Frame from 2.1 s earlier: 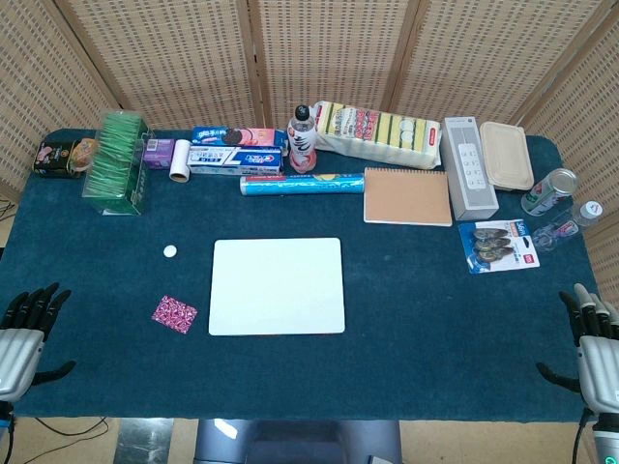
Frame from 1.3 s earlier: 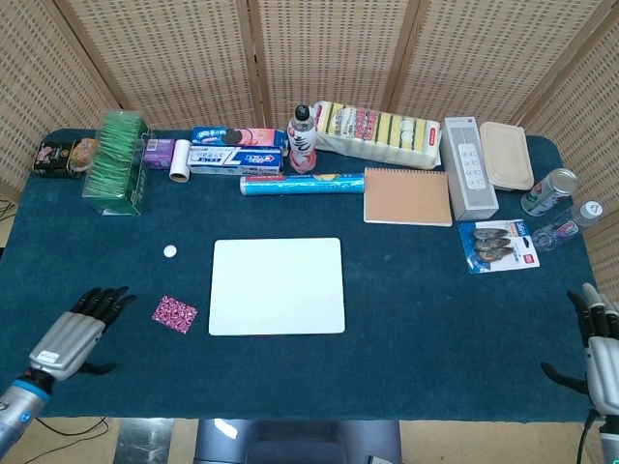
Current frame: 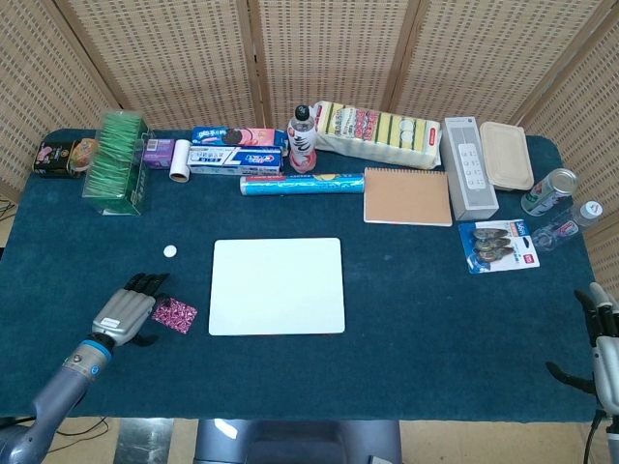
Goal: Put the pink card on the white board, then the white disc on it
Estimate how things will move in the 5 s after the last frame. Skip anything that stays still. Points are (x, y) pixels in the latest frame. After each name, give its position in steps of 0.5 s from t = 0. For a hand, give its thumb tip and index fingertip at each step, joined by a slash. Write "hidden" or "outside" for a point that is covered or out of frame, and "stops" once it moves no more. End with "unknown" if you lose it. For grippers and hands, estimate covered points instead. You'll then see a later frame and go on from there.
pink patterned card: (174, 314) (174, 314) (174, 314) (174, 314) (174, 314) (179, 311) (198, 295) (256, 299) (272, 291) stops
left robot hand: (158, 337)/(169, 298) (163, 333)/(175, 295) (169, 329)/(180, 294) (170, 329)/(181, 295) (170, 328)/(180, 297) (173, 325)/(183, 293) (190, 312)/(202, 278) (249, 312)/(257, 283) (264, 309)/(279, 252) (205, 277)/(213, 218) (169, 264)/(173, 218)

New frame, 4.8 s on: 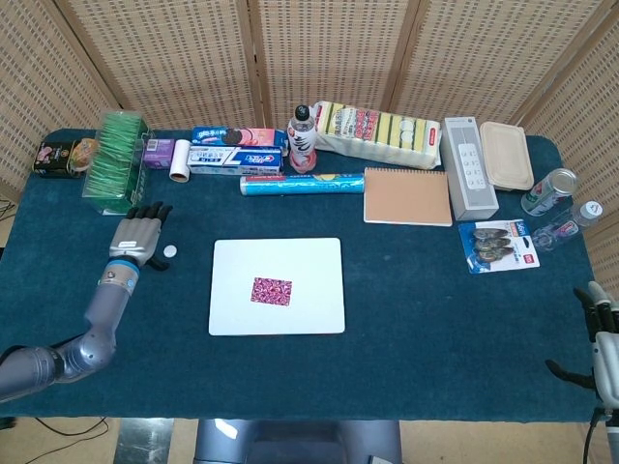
small white disc: (170, 251) (170, 251) (170, 251) (170, 251) (169, 251) (170, 251) (213, 267) (253, 284) (259, 289) stops
left robot hand: (168, 266)/(172, 207) (170, 262)/(174, 231) (174, 262)/(176, 237) (173, 260)/(174, 242) (171, 260)/(172, 243) (172, 260)/(173, 243) (213, 277)/(217, 260) (252, 294)/(259, 277) (259, 298)/(265, 281) (260, 299)/(270, 270) (225, 299)/(238, 240)

